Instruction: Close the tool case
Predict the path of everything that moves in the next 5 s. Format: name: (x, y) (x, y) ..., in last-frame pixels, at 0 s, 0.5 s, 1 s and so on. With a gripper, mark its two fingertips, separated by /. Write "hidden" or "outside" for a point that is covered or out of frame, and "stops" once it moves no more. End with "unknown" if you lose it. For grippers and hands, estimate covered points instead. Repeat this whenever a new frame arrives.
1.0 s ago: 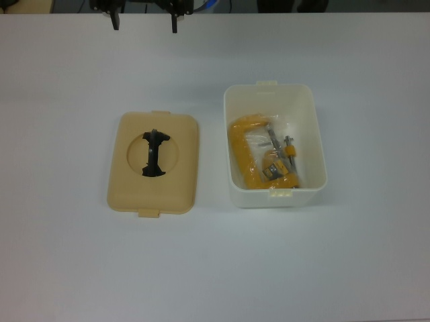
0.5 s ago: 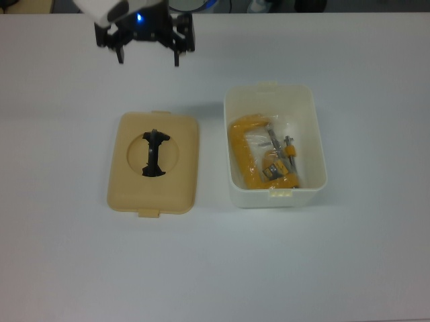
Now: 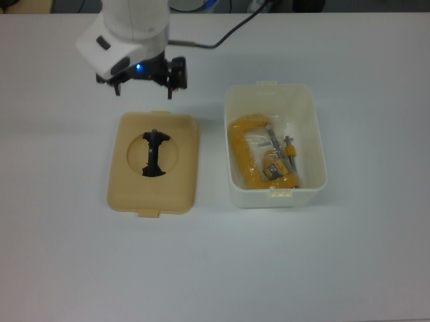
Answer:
yellow lid with black handle: (154, 162) (154, 162) (154, 162) (154, 162) (155, 163) (160, 165) (158, 154) (172, 127) (221, 115) (268, 115) (284, 124)
gripper: (121, 92)/(167, 96) (105, 120)/(150, 124) (133, 130)/(175, 131) (137, 137)/(178, 137) (146, 147)/(170, 147) (158, 149)/(162, 149) (151, 141)/(155, 141) (154, 101)/(159, 101) (220, 91)/(224, 91) (268, 92)/(272, 92) (282, 105)/(286, 104)

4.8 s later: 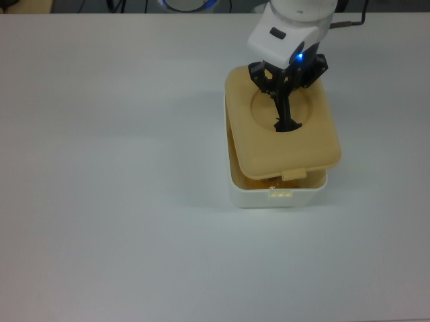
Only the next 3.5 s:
yellow lid with black handle: (282, 120) (286, 129) (281, 134) (275, 136) stops
gripper: (278, 100)/(283, 99) (285, 111)/(289, 110) (272, 120)/(276, 120) (263, 125)/(286, 125) (257, 119)/(303, 117) (222, 75)/(271, 75) (133, 45)/(186, 49) (100, 42)/(152, 48)

